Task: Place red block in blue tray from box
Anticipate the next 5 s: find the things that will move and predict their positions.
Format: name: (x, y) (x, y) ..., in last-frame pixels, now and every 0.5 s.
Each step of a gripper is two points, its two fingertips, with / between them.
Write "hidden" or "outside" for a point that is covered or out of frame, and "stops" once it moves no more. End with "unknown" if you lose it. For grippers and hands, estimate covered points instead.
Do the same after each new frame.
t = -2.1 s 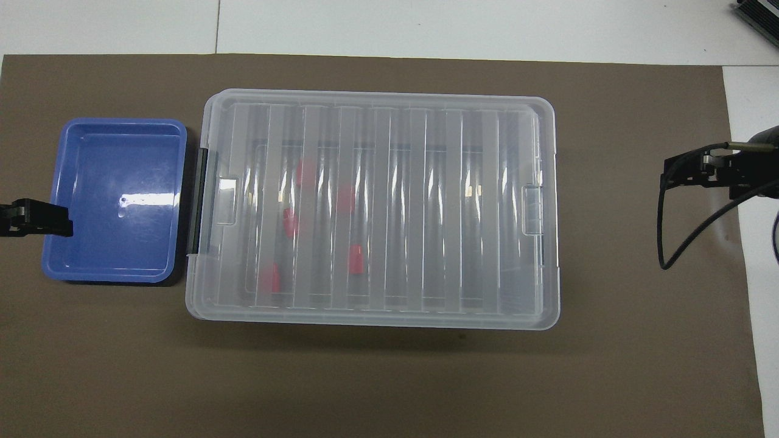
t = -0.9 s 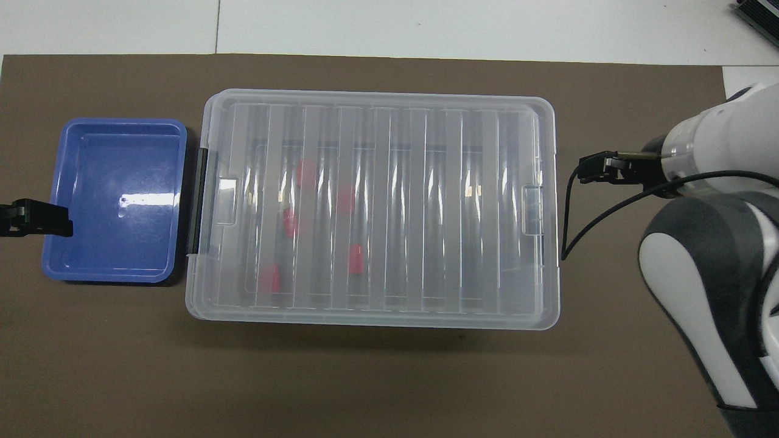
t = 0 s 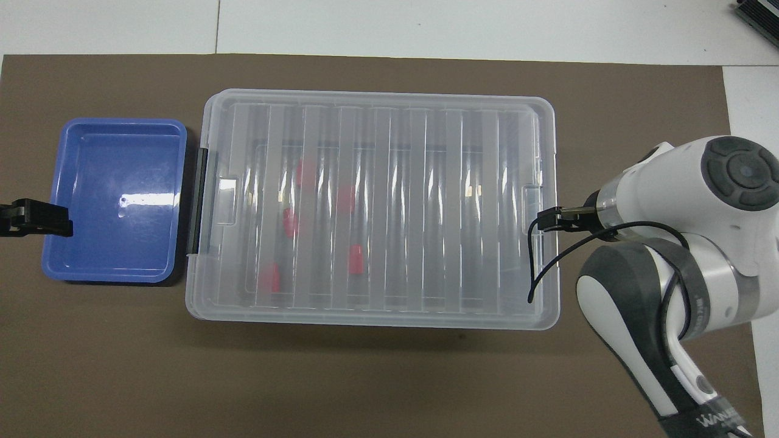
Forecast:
clear plastic box lid: (376, 209) (416, 210) (456, 212) (497, 214) (510, 214) stops
robot's left gripper: (62, 227)/outside (62, 227)/outside (62, 227)/outside (62, 227)/outside (62, 227)/outside (65, 228)/outside (114, 222)/(43, 230) (198, 197)/(136, 209) (274, 186)/(224, 198) (307, 201)/(263, 214) (307, 209)/(266, 221)
robot's right gripper: (599, 226)/(548, 226) (638, 221)/(587, 226) (672, 218)/(623, 228) (712, 220)/(664, 233) (724, 221)/(676, 234) (739, 215)/(686, 228) (711, 202)/(652, 206) (716, 189)/(649, 183) (732, 201)/(665, 191) (734, 204)/(667, 194) (735, 207)/(669, 197)

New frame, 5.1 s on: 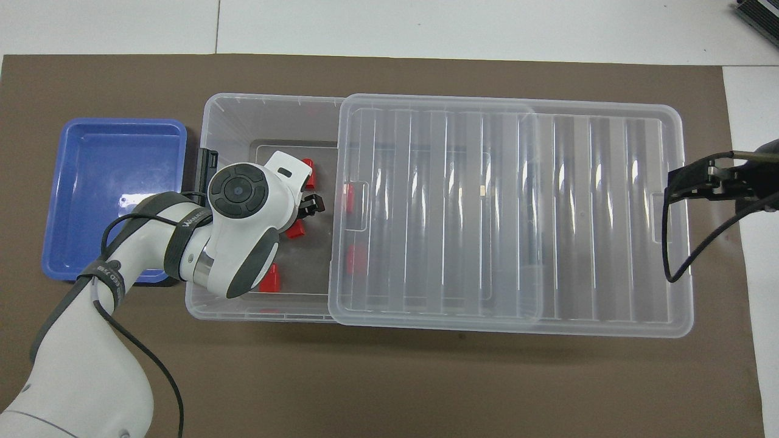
clear plastic box lid: (510, 214) (510, 214) (510, 214) (510, 214) (510, 214) (508, 214) (498, 212) (448, 211) (399, 211) (372, 209) (372, 209)
red block: (292, 223) (292, 223) (288, 223) (252, 202) (170, 185) (82, 187) (59, 200) (83, 202) (106, 203) (117, 204) (118, 204)
robot's left gripper: (307, 209)/(266, 221) (301, 214)/(277, 222) (294, 216)/(279, 221) (265, 187)/(248, 194) (188, 176)/(168, 185) (69, 174)/(47, 177) (70, 191)/(50, 190) (92, 196)/(75, 195) (118, 196)/(102, 194) (125, 199)/(110, 197) (127, 200)/(109, 197)
robot's right gripper: (735, 207)/(669, 197) (736, 207)/(669, 197) (741, 206)/(675, 194) (714, 202)/(696, 198) (711, 207)/(710, 206) (702, 217)/(702, 217) (678, 211)/(678, 210) (628, 208)/(627, 208) (576, 213)/(576, 213) (556, 213)/(556, 213) (556, 213)/(556, 213)

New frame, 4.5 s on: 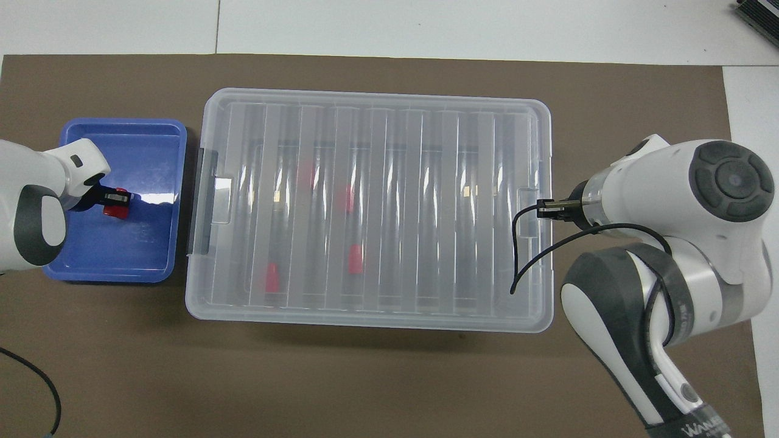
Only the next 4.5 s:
robot's left gripper: (125, 199)/(109, 197) (127, 200)/(109, 197) (130, 200)/(104, 196) (104, 192)/(72, 188) (92, 184)/(35, 181) (89, 211)/(20, 205) (117, 210)/(50, 201) (115, 207)/(46, 204) stops
robot's right gripper: (556, 213)/(556, 213) (556, 213)/(556, 213) (574, 212)/(573, 212) (692, 215)/(647, 205) (772, 193)/(704, 180) (752, 203)/(685, 194) (751, 209)/(684, 200) (750, 209)/(683, 201) (741, 208)/(674, 202) (740, 209)/(673, 202)

